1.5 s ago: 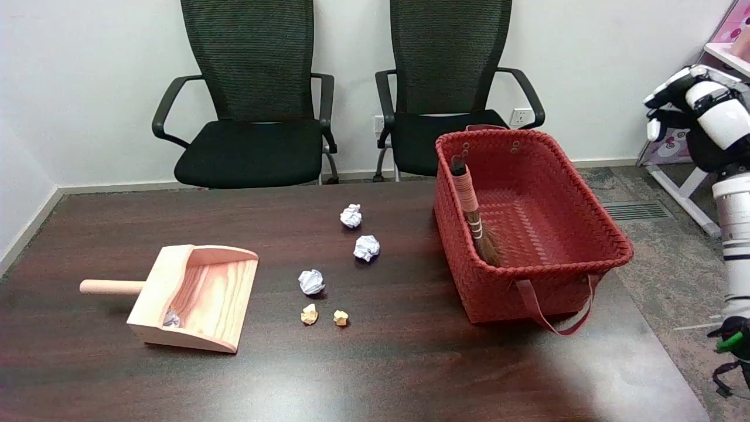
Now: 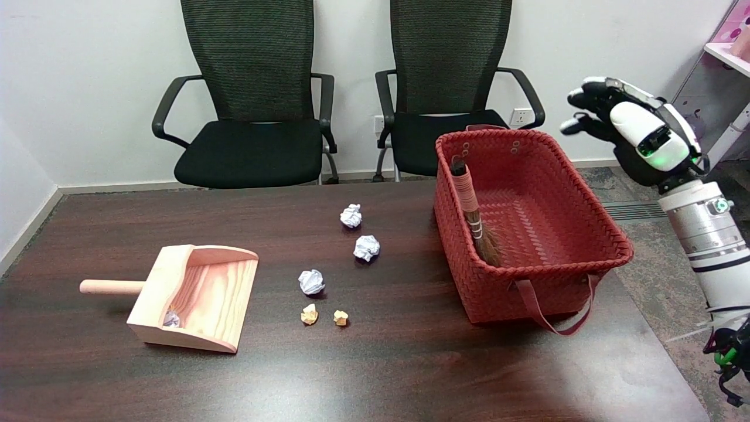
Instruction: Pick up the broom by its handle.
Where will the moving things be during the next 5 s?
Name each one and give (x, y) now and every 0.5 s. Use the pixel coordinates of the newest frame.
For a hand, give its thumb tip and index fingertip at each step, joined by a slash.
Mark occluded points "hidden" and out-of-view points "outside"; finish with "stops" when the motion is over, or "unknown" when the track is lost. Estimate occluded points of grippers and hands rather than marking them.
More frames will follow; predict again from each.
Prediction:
small straw broom: (477, 227) (477, 227) (477, 227) (477, 227) (477, 227) (477, 227) (477, 227) (477, 227) (484, 226) (491, 220) (495, 214)
five-fingered robot hand: (615, 114)/(582, 84) (581, 140)/(554, 67) (537, 171)/(509, 94) (498, 195)/(475, 121) (476, 203)/(456, 131) (450, 209)/(430, 139) (429, 203)/(423, 163) (423, 194)/(425, 175) (425, 187)/(436, 175) (432, 175)/(447, 169) (439, 159)/(455, 158)

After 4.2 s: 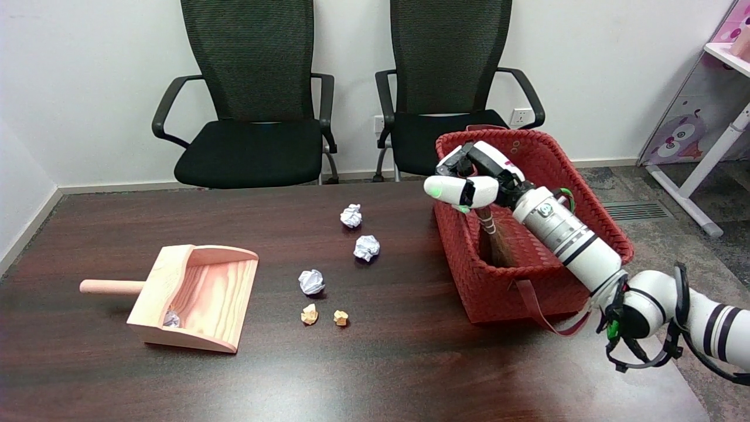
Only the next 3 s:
small straw broom: (489, 225) (492, 218) (496, 209) (499, 183) (499, 143) (484, 106) (463, 90)
five-fingered robot hand: (427, 185)/(442, 176) (434, 169)/(450, 165) (442, 151)/(458, 151) (448, 114)/(464, 116) (443, 61)/(460, 65) (427, 11)/(445, 15) (415, 0)/(429, 0)

